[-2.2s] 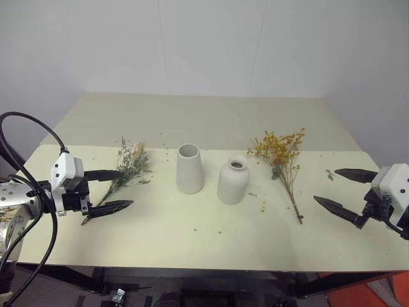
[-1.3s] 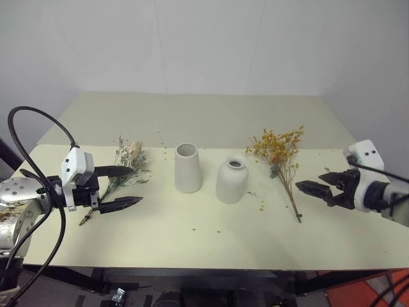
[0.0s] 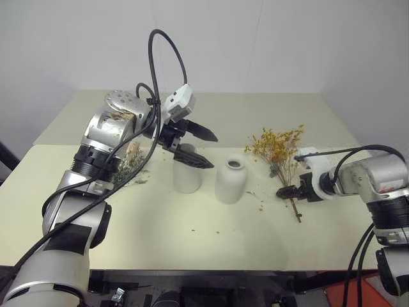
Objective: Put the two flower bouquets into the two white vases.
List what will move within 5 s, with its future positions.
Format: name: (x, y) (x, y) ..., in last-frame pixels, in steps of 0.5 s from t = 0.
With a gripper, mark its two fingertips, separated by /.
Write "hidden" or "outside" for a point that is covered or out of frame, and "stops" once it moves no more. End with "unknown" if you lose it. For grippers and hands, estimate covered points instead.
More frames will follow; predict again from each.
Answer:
yellow flower bouquet: (279, 157) (273, 156) (292, 96) (279, 56) (261, 41) (254, 54) (251, 70) (247, 83) (234, 118) (235, 127) (241, 128)
left gripper: (214, 166)/(218, 141) (214, 167)/(217, 142) (214, 161)/(217, 135) (214, 161)/(217, 136) (214, 161)/(216, 137) (213, 159)/(215, 136) (213, 159)/(214, 135) (213, 159)/(214, 135) (213, 159)/(214, 135) (199, 141)/(198, 116) (182, 119)/(177, 93)
right gripper: (276, 194)/(287, 189) (284, 196)/(287, 191) (283, 150)/(286, 147) (258, 121)/(261, 119) (235, 115)/(239, 113) (229, 130)/(232, 128) (229, 143)/(232, 142) (227, 152)/(230, 150) (222, 159)/(238, 150) (244, 136)/(265, 118) (274, 106)/(295, 79)

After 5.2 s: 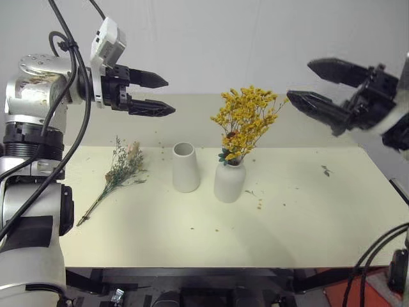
yellow flower bouquet: (243, 129) (237, 131) (231, 135) (230, 134) (231, 134) (231, 134) (230, 133) (230, 131) (232, 127) (243, 117) (222, 132)
green mixed flower bouquet: (119, 175) (118, 175) (117, 175) (117, 175) (117, 175) (117, 175) (138, 135) (160, 96) (181, 51) (180, 44) (174, 41)
left gripper: (176, 110)/(169, 84) (151, 138)/(137, 117) (128, 161)/(113, 146) (111, 178)/(97, 168) (108, 201)/(98, 187) (102, 202)/(100, 199) (124, 169)/(123, 165) (147, 135)/(146, 132) (173, 105)/(170, 101) (174, 96)/(172, 93) (170, 93)/(168, 91)
right gripper: (286, 93)/(307, 64) (208, 106)/(225, 75) (167, 135)/(181, 108) (166, 145)/(181, 121) (167, 146)/(183, 122) (169, 145)/(184, 122) (178, 126)/(194, 100) (187, 107)/(204, 77) (202, 102)/(221, 74) (234, 77)/(250, 53) (231, 75)/(247, 51)

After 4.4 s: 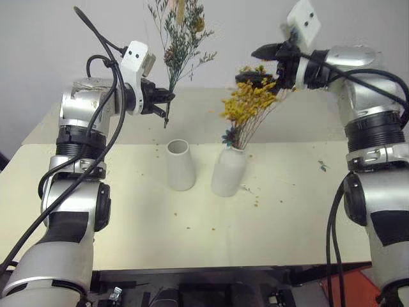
yellow flower bouquet: (248, 113) (222, 134) (221, 127) (221, 124) stops
green mixed flower bouquet: (181, 44) (174, 42) (174, 37) (163, 30) (148, 35) (163, 41) (180, 50) (178, 60) (174, 57) (170, 45) (164, 31)
white bottle-shaped vase: (229, 171) (224, 178) (223, 177) stops
left gripper: (175, 97)/(173, 93) (169, 95)/(167, 92) (172, 88)/(170, 85) (165, 81)/(163, 79) (155, 85)/(152, 83) (173, 95)/(171, 93) (190, 106)/(188, 104) (187, 116)/(184, 113) (184, 114)/(182, 111) (182, 98)/(180, 96) (178, 79)/(176, 77)
right gripper: (235, 78)/(251, 54) (231, 74)/(247, 49) (233, 78)/(249, 57) (232, 97)/(243, 79) (237, 95)/(248, 77) (244, 73)/(259, 52) (243, 63)/(261, 41) (218, 70)/(234, 48) (201, 77)/(214, 55) (198, 81)/(211, 59) (199, 81)/(211, 59)

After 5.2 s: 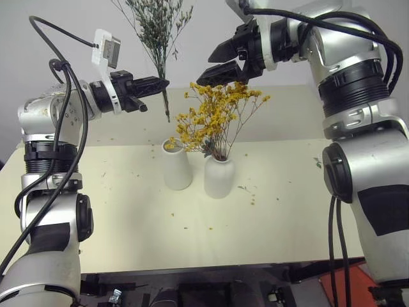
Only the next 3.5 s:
yellow flower bouquet: (218, 123) (220, 129) (220, 132) (222, 132) (223, 130) (224, 128) stops
green mixed flower bouquet: (157, 35) (167, 45) (173, 56) (175, 71) (175, 88) (174, 105) (174, 115) (175, 115)
left gripper: (169, 82)/(167, 80) (176, 101)/(174, 98) (180, 111)/(178, 109) (178, 123)/(176, 120) (171, 112)/(163, 104) (164, 102)/(150, 88) (159, 104)/(142, 86) (158, 129)/(142, 112)
right gripper: (196, 82)/(208, 61) (185, 107)/(194, 86) (189, 121)/(196, 101) (190, 125)/(197, 105) (201, 98)/(211, 77) (211, 72)/(224, 49) (239, 56)/(256, 35) (290, 98)/(311, 86)

